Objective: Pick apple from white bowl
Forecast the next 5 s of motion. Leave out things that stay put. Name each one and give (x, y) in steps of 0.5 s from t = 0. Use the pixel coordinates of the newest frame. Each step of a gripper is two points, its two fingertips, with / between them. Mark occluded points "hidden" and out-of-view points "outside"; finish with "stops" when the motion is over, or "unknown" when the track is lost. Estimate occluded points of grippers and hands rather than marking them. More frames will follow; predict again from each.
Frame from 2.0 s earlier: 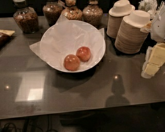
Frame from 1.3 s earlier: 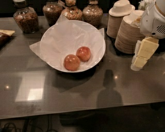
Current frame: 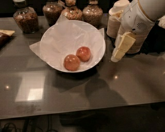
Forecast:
robot gripper with yellow fingers: (114, 60)/(110, 18) (109, 59)/(106, 18) (105, 58)/(102, 18) (95, 56)/(90, 22) (87, 54)/(82, 34) (85, 56)/(80, 37) (83, 59)/(77, 39) (83, 61)/(76, 40) (88, 64)/(77, 34) (77, 69)/(66, 41) (71, 72)/(59, 43)

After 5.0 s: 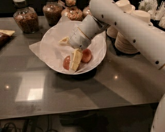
robot gripper with yellow fingers: (71, 72)/(59, 43) (73, 70)/(61, 41) (75, 68)/(63, 38) (76, 64)/(67, 40) (77, 59)/(70, 41) (76, 64)/(69, 46) (73, 70)/(67, 52) (72, 71)/(66, 54) (71, 72)/(65, 57) stops

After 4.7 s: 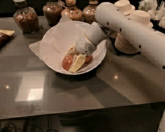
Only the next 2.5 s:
orange-red apple: (70, 63) (71, 63) (72, 61) (74, 56) (77, 46) (80, 40)
robot gripper with yellow fingers: (71, 72)/(65, 57) (71, 71)/(65, 57) (73, 69)/(67, 54) (75, 64)/(69, 48) (78, 55)/(71, 39) (81, 50)/(73, 32)

